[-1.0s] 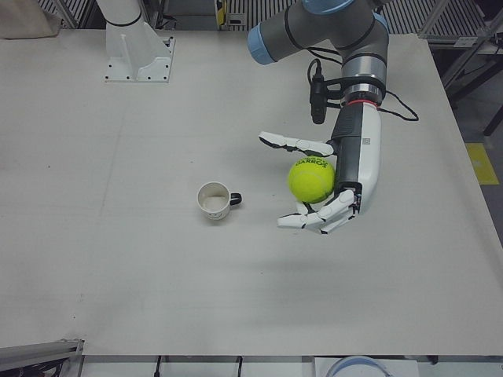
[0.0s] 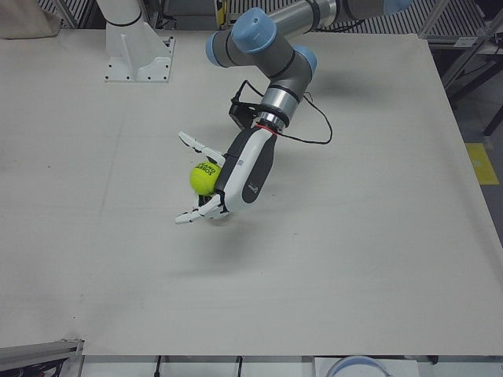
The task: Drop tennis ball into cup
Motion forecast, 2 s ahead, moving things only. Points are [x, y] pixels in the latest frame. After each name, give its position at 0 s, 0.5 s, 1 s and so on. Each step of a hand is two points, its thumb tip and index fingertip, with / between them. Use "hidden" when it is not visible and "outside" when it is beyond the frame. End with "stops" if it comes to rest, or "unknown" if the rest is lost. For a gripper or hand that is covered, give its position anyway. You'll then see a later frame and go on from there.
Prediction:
yellow tennis ball: [206, 179] [201, 177] [204, 182] [210, 189] [216, 195]
five-fingered robot hand: [179, 135]/[175, 221] [176, 136]/[173, 219] [179, 138]/[181, 223] [183, 140]/[191, 227] [187, 142]/[200, 232]

